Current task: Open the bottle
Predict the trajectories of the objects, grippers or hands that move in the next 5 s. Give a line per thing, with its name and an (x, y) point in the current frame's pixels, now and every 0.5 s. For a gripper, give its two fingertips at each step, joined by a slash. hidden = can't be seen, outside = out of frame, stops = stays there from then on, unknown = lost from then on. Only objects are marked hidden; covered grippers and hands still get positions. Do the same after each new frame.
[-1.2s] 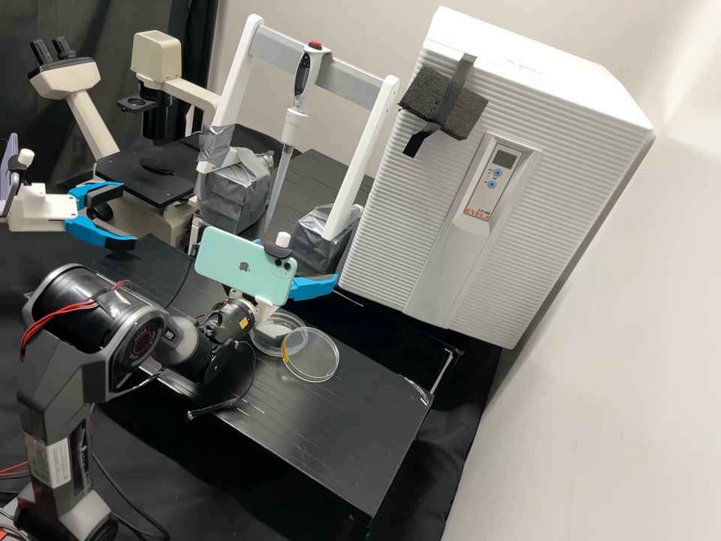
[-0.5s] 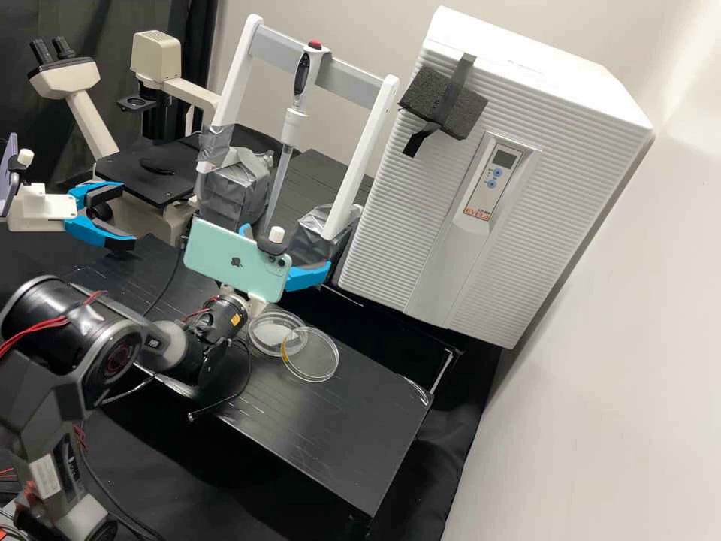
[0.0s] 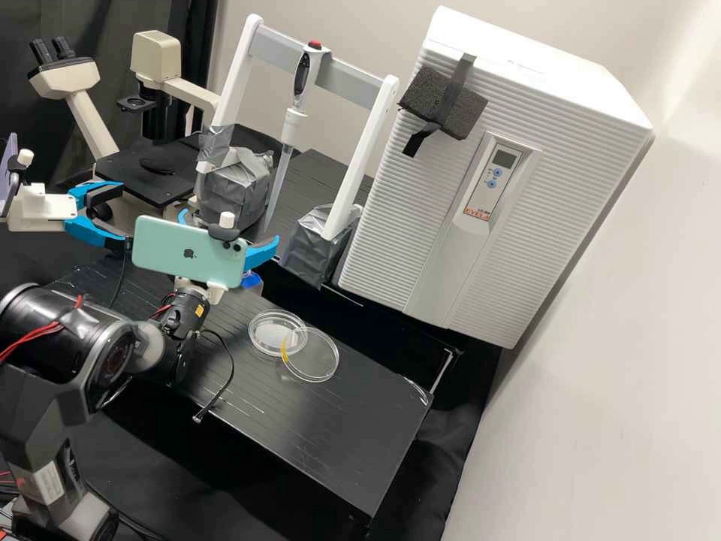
robot's right gripper: (280, 243)/(177, 213) (276, 265)/(178, 237) (251, 248)/(225, 240) (253, 246)/(227, 239) (258, 254)/(232, 246) (258, 254)/(233, 246) (258, 254)/(232, 246) (258, 253)/(233, 245) (259, 240)/(233, 232) (239, 255)/(212, 248) (226, 270)/(198, 264)

